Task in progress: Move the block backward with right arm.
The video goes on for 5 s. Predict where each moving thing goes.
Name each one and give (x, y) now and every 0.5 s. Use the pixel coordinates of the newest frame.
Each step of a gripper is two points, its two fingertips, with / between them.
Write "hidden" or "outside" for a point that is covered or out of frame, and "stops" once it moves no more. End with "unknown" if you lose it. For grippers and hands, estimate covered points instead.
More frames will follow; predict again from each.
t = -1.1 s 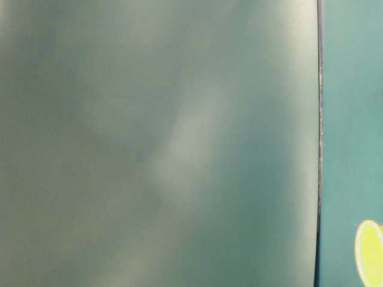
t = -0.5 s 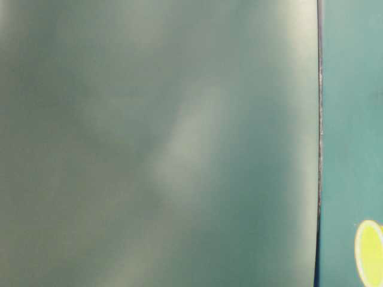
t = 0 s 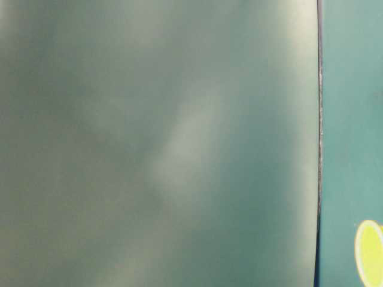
orange block: hidden hidden hidden hidden (312, 42) (271, 53) (252, 64) (243, 75) (238, 82) stops
black robot gripper: outside (379, 26)/(361, 38) outside outside (314, 48)/(298, 55) (271, 61)/(261, 64) (251, 72)/(245, 73) (242, 83)/(237, 80) (236, 90)/(233, 85) stops

